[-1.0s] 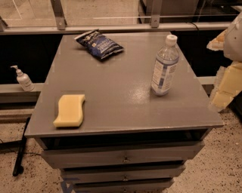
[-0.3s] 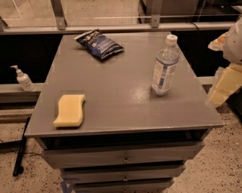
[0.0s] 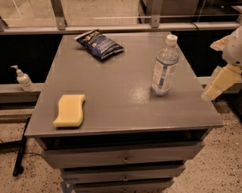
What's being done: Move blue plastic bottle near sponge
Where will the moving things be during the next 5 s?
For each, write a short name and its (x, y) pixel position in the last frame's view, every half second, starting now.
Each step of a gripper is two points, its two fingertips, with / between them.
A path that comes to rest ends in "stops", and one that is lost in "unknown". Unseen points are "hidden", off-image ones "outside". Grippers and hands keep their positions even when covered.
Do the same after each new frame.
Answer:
clear plastic bottle with blue label: (165, 67) (165, 67) (165, 67) (164, 68) (162, 69) (157, 66) (152, 62) (140, 60) (116, 57) (97, 62) (85, 70)
white gripper with yellow fingers: (204, 98)/(211, 46) (193, 90)/(206, 47) (177, 84)/(192, 53) (164, 79)/(177, 55) (150, 74)/(161, 57) (146, 70)/(155, 55) (141, 67)/(149, 52) (129, 63)/(136, 50) (104, 61)/(112, 47) (84, 66)/(92, 51) (73, 74)/(79, 59)

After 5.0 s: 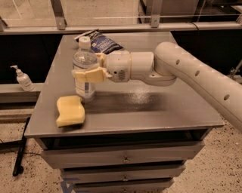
clear plastic bottle with blue label: (85, 70) (83, 73) (81, 74) (79, 74) (75, 72) (77, 74) (79, 77) (79, 78) (78, 79) stops
yellow sponge: (70, 111) (75, 116) stops
white gripper with yellow fingers: (73, 74)/(79, 59) (71, 76)/(77, 61) (70, 78)/(75, 62) (68, 80)/(72, 63) (65, 78)/(68, 61) (66, 82)/(69, 64) (68, 84)/(71, 67) (68, 86)/(71, 68) (70, 93)/(73, 66) (96, 92)/(97, 58) (122, 91)/(121, 50)

